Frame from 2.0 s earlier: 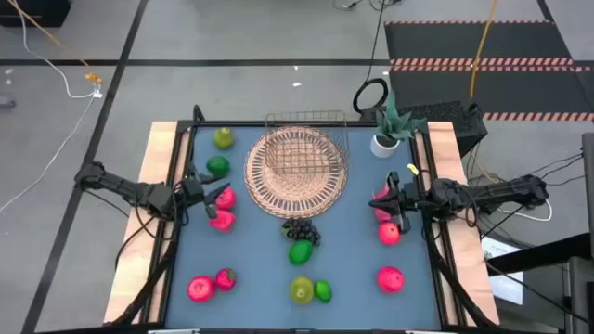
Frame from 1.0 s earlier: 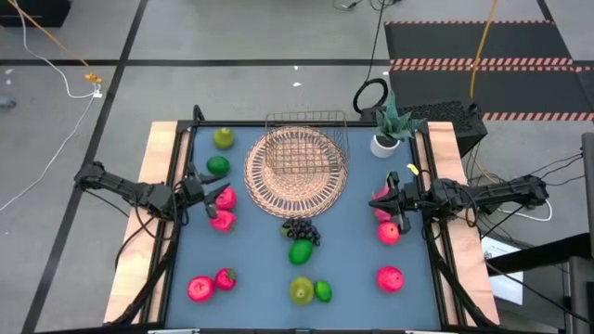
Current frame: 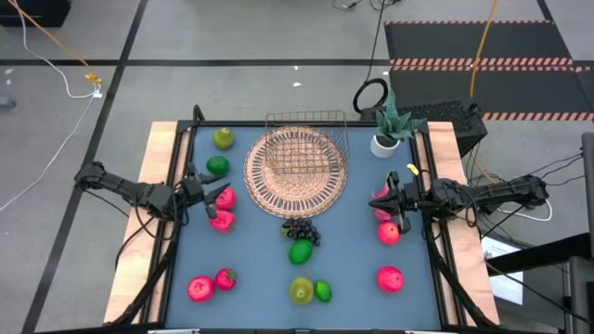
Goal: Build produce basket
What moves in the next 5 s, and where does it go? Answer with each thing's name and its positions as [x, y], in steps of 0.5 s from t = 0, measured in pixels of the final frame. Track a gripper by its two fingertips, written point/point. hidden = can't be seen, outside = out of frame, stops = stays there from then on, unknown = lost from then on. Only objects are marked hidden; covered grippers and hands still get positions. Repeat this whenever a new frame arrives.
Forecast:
robot's left gripper: [228, 176]/[231, 183] [228, 176]/[231, 183] [228, 176]/[231, 183] [224, 169]/[226, 175] [230, 178]/[232, 184] [233, 174]/[237, 179] [224, 151]/[234, 161] [207, 135]/[220, 144] [222, 135]/[231, 141] [210, 120]/[222, 127] [205, 125]/[219, 133]
robot's right gripper: [368, 207]/[368, 207] [370, 202]/[370, 202] [364, 210]/[363, 205] [365, 204]/[363, 193] [363, 200]/[362, 189] [370, 156]/[376, 147] [355, 190]/[355, 180] [356, 180]/[358, 168] [357, 208]/[354, 196] [355, 193]/[358, 182] [357, 179]/[361, 168]

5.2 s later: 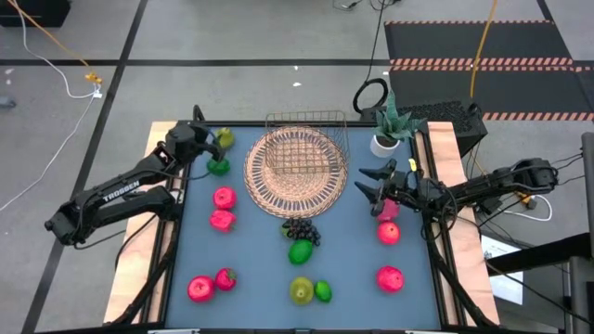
yellow-green pear: [223, 138] [223, 138] [223, 138] [223, 138] [223, 138] [223, 138] [223, 137] [224, 137] [229, 135] [241, 131] [257, 135]
robot's left gripper: [212, 125]/[224, 134] [220, 113]/[229, 119] [223, 116]/[228, 120] [228, 121]/[231, 124] [228, 117]/[231, 120] [226, 118]/[232, 122] [224, 122]/[232, 128] [224, 123]/[226, 125] [225, 123]/[226, 124] [240, 120]/[241, 120] [262, 115]/[263, 115]

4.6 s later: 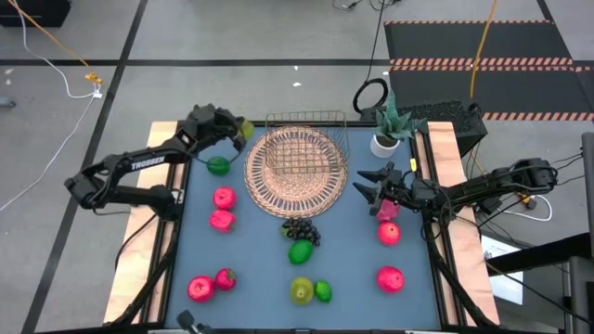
yellow-green pear: [243, 130] [261, 136] [279, 142] [289, 149] [302, 156] [318, 160] stops
robot's left gripper: [246, 118]/[246, 118] [264, 116]/[264, 116] [287, 135]/[287, 135] [288, 134]/[289, 136] [284, 127]/[288, 136] [247, 125]/[254, 134] [220, 129]/[233, 137] [228, 135]/[244, 143] [238, 142]/[249, 153] [219, 147]/[230, 161] [212, 157]/[224, 173]

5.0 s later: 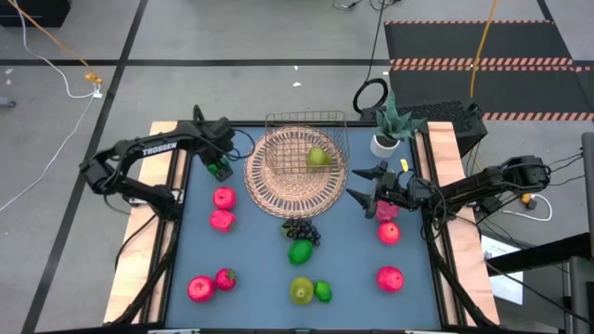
dark green avocado: [217, 165] [216, 163] [233, 143] [249, 123] [265, 132] [281, 148] [286, 150] stops
robot's left gripper: [212, 157]/[224, 173] [212, 159]/[221, 171] [217, 142]/[227, 155] [242, 103]/[253, 117] [288, 123]/[294, 140] [292, 135]/[300, 152] [283, 132]/[291, 152] [246, 157]/[254, 172] [221, 165]/[232, 177] [237, 175]/[248, 187] [228, 176]/[243, 187]
robot's right gripper: [346, 189]/[351, 172] [347, 182]/[354, 166] [349, 177]/[357, 162] [349, 175]/[359, 161] [352, 171]/[361, 157] [353, 173]/[361, 157] [353, 176]/[359, 159] [345, 190]/[347, 170] [336, 191]/[339, 170] stops

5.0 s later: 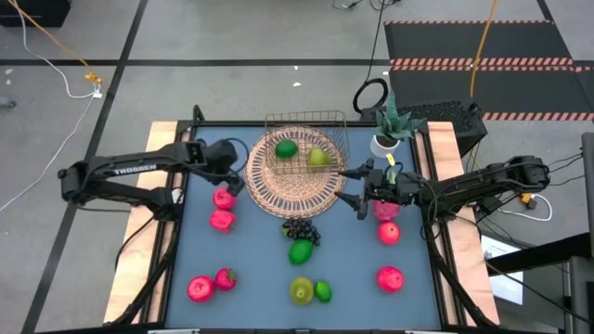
red apple: [225, 198] [225, 198] [225, 198] [225, 198] [225, 198] [225, 198] [219, 199] [216, 199] [241, 163] [275, 132] [303, 130]
robot's left gripper: [228, 176]/[243, 187] [220, 180]/[237, 189] [218, 180]/[235, 189] [213, 182]/[230, 191] [218, 187]/[235, 196] [222, 184]/[238, 194] [213, 187]/[230, 200] [209, 193]/[226, 204] [223, 171]/[237, 183] [274, 118]/[285, 137] [300, 119]/[312, 135]
robot's right gripper: [334, 192]/[338, 173] [334, 186]/[341, 170] [339, 165]/[349, 152] [342, 148]/[354, 140] [340, 150]/[351, 143] [335, 166]/[345, 154] [333, 172]/[341, 157] [332, 173]/[340, 159] [331, 177]/[338, 162] stops

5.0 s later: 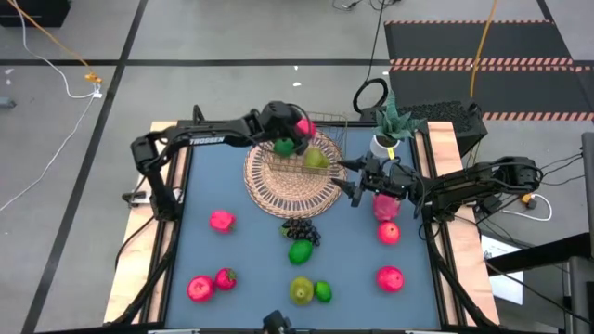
yellow-green pear: [316, 161] [316, 161] [316, 161] [316, 161] [316, 161] [316, 161] [316, 161] [315, 162] [310, 165] [303, 170] [303, 170]
red apple: [303, 130] [296, 131] [294, 130] [294, 133] [310, 138] [326, 142] [326, 142] [326, 143] [325, 149] [323, 157] [323, 157]
robot's left gripper: [300, 119]/[312, 135] [292, 119]/[303, 135] [291, 119]/[302, 135] [291, 122]/[301, 139] [292, 121]/[303, 139] [282, 121]/[295, 140] [267, 136]/[284, 152] [262, 144]/[279, 159] [242, 143]/[261, 155] [244, 144]/[262, 158] [250, 163]/[261, 183]
robot's right gripper: [331, 178]/[337, 163] [331, 179]/[337, 164] [332, 175]/[338, 160] [333, 173]/[338, 158] [333, 173]/[338, 157] [331, 181]/[337, 167] [331, 185]/[336, 170] [330, 187]/[335, 171] [330, 197]/[333, 180] [330, 195]/[333, 178] [330, 189]/[333, 172]

